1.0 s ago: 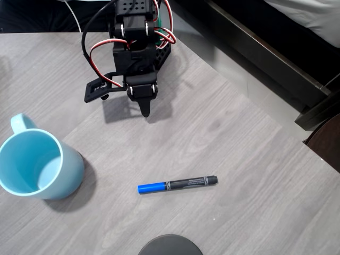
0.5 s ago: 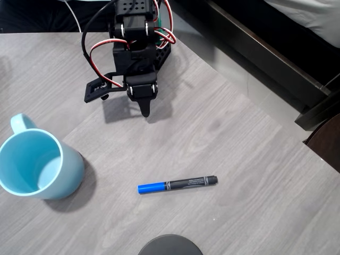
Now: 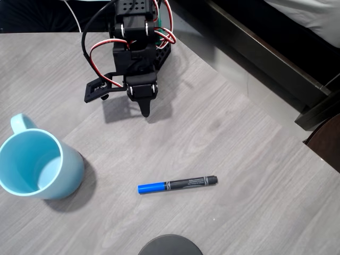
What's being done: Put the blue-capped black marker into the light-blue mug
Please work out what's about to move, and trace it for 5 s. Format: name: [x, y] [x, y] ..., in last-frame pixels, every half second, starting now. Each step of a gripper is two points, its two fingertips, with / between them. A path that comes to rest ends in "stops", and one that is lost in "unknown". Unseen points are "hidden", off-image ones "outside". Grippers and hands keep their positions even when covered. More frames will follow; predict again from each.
blue-capped black marker: [178, 184] [178, 184] [178, 184] [178, 184] [178, 184] [178, 184] [178, 184] [173, 185] [157, 192] [62, 160] [41, 169]
gripper: [146, 116]/[146, 116] [146, 116]/[146, 116] [146, 116]/[146, 116] [152, 123]/[152, 123] [160, 126]/[160, 126] [186, 180]/[186, 180] [182, 177]/[182, 189] [182, 180]/[182, 185] [165, 191]/[163, 197] [79, 167]/[71, 170] [45, 173]/[36, 173]

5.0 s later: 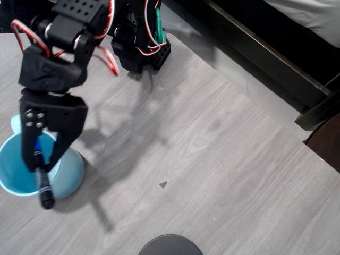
blue-capped black marker: [41, 169] [37, 178] [46, 167] [43, 170] stops
gripper: [45, 173]/[36, 173] [43, 180]/[13, 180] [79, 175]/[57, 179] [151, 132]/[151, 132] [148, 126]/[148, 126] [148, 119]/[148, 119] [150, 115]/[150, 115] stops

